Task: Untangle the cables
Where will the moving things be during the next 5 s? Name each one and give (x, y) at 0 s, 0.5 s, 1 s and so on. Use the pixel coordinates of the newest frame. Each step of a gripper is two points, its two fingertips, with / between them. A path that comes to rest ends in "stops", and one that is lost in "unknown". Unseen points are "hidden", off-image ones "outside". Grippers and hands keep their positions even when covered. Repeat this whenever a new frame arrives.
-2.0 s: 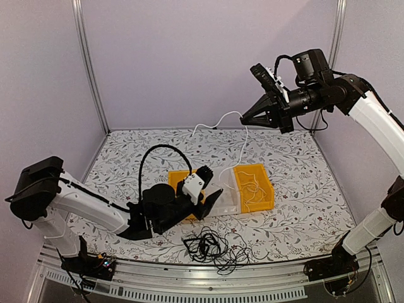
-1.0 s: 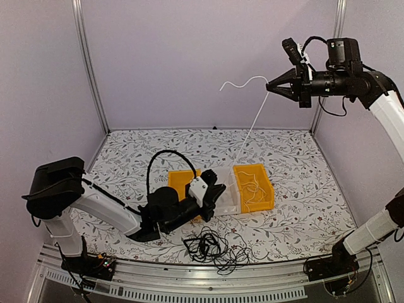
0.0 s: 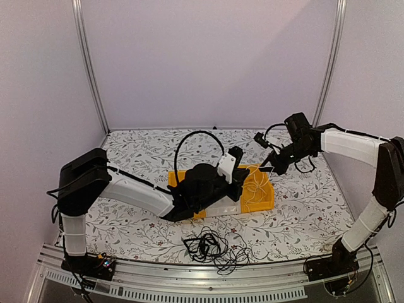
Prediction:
white cable: (258, 177) (261, 177) (262, 176) (256, 180) (252, 182) (252, 182) (252, 184) stops
robot's left gripper: (247, 170)/(247, 171) (246, 170)/(246, 170) (249, 171)/(249, 171) (243, 174)/(243, 174) (245, 156)/(245, 156) (237, 176)/(238, 176) (249, 171)/(249, 171) (241, 174)/(248, 180) (217, 173)/(225, 181) (205, 212)/(210, 220) (204, 225)/(208, 234)
robot's right gripper: (261, 169)/(261, 169) (265, 173)/(265, 173) (268, 173)/(268, 173) (267, 171)/(273, 165) (278, 162)/(285, 155) (275, 165)/(281, 156) (274, 167)/(279, 158) (274, 168)/(279, 159) (272, 169)/(278, 160) (277, 137)/(283, 121) (253, 223)/(249, 208)

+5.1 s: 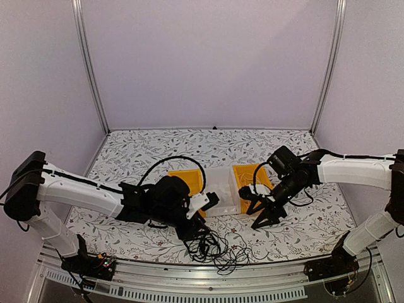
short thin black cable: (237, 255) (237, 255) (236, 256) (233, 249) (242, 204) (259, 135) (259, 95) (245, 127) (249, 151) (237, 167) (225, 167)
long thin black cable: (225, 249) (225, 249) (224, 249) (225, 250) (227, 244) (228, 240) stops
robot's left gripper: (205, 224)/(209, 233) (203, 216)/(208, 225) (199, 211)/(206, 220) (207, 211)/(214, 226) (241, 198)/(246, 208) (244, 218)/(244, 219) (235, 229)/(236, 231) (220, 206)/(226, 217) (190, 194)/(200, 205) (176, 190)/(187, 199) (173, 190)/(185, 199)
robot's right gripper: (253, 227)/(249, 213) (266, 261)/(257, 247) (258, 259)/(256, 256) (252, 229)/(252, 228) (246, 182)/(246, 182) (282, 54)/(282, 54) (288, 32)/(288, 32) (264, 79)/(264, 79) (258, 91)/(258, 91) (245, 116)/(245, 116) (239, 119)/(239, 118)

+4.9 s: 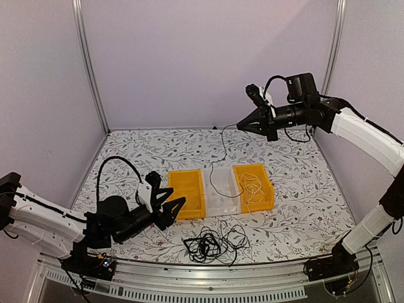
short thin black cable: (225, 169) (225, 161) (216, 163) (218, 179) (219, 184) (218, 186) (218, 192) (220, 188) stops
robot's left gripper: (173, 190)/(185, 199) (173, 191)/(185, 200) (173, 191)/(185, 200) (173, 192)/(185, 201) (172, 192)/(184, 201) (174, 192)/(186, 201) (180, 193)/(192, 202) (183, 190)/(196, 199) (190, 187)/(202, 196) (204, 195)/(214, 206) (238, 222)/(244, 236)
robot's right gripper: (239, 126)/(239, 126) (240, 114)/(240, 114) (235, 123)/(235, 123) (232, 144)/(232, 144) (235, 147)/(235, 147) (231, 167)/(231, 167) (221, 181)/(221, 180) (222, 185)/(225, 176) (228, 173)/(231, 162) (228, 173)/(230, 166) (240, 161)/(243, 152)

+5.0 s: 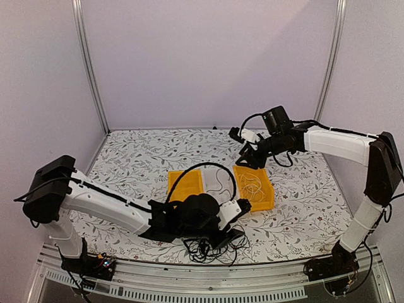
long thin black cable: (229, 241) (229, 242) (229, 235) (220, 217) (217, 211) (221, 199) (232, 171) (243, 143) (241, 126) (240, 111) (248, 101)
robot's left gripper: (236, 221)/(243, 234) (242, 235)/(246, 245) (237, 233)/(237, 233) (220, 187)/(220, 187) (216, 188)/(217, 188) (213, 183)/(213, 184) (216, 187)/(217, 188) (224, 210)/(224, 211) (220, 216)/(220, 217) (203, 206)/(207, 208) (208, 205)/(216, 212)
robot's right gripper: (238, 163)/(241, 154) (262, 158)/(266, 148) (261, 164)/(264, 153) (250, 169)/(244, 150) (226, 193)/(218, 178) (218, 189)/(218, 189) (222, 183)/(221, 183) (258, 90)/(257, 90) (277, 41)/(277, 40) (262, 35)/(262, 35) (255, 15)/(255, 15)

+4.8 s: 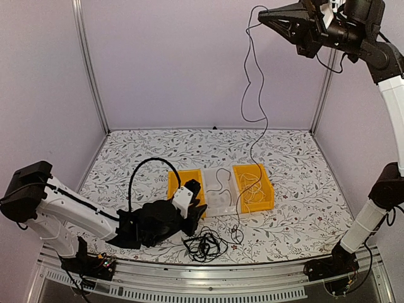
long thin black cable: (254, 106) (237, 92) (246, 84) (256, 79) (257, 82) (254, 85) (252, 84) (248, 86) (237, 94) (224, 96) (225, 106)
tangled black cable bundle: (206, 246) (206, 246) (206, 246) (207, 246) (207, 246) (206, 246) (204, 246) (202, 246) (199, 244) (197, 244) (195, 243)
robot's left gripper: (200, 202)/(206, 207) (239, 213)/(246, 223) (251, 225)/(253, 229) (234, 237)/(234, 238) (209, 222)/(212, 226) (237, 219)/(244, 231) (246, 222)/(247, 223) (215, 223)/(215, 223) (170, 216)/(170, 216) (146, 216)/(146, 216) (130, 217)/(130, 217)
robot's right gripper: (260, 17)/(260, 17) (254, 14)/(254, 14) (262, 4)/(262, 3) outside (262, 5)/(262, 5) (260, 8)/(260, 8) (259, 8)/(259, 8) (260, 4)/(260, 4) (267, 1)/(267, 1) (267, 3)/(267, 3) (281, 10)/(281, 9)

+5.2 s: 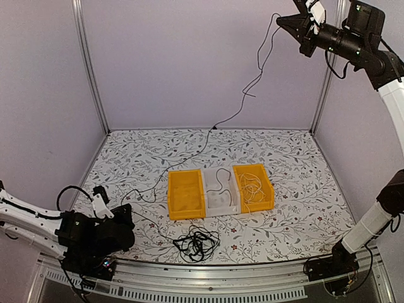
long thin black cable: (227, 110) (267, 73) (331, 58) (271, 86) (285, 77) (268, 91) (259, 90) (241, 88) (241, 87) (238, 96) (218, 98)
tangled black cable bundle: (194, 243) (184, 238) stops
robot's left gripper: (129, 207)/(129, 207) (108, 209)/(108, 208) (135, 205)/(135, 205) (158, 222)/(158, 223) (163, 222)/(163, 222) (163, 222)/(163, 222) (163, 224)/(163, 224) (164, 224)/(164, 224) stops
robot's right gripper: (278, 21)/(278, 21) (311, 9)/(311, 9) (319, 4)/(319, 4) (306, 8)/(306, 8) (289, 16)/(289, 16) (277, 29)/(278, 29) (271, 24)/(272, 24) (250, 21)/(250, 21) (251, 9)/(251, 9) (234, 26)/(235, 26) (225, 32)/(225, 32)

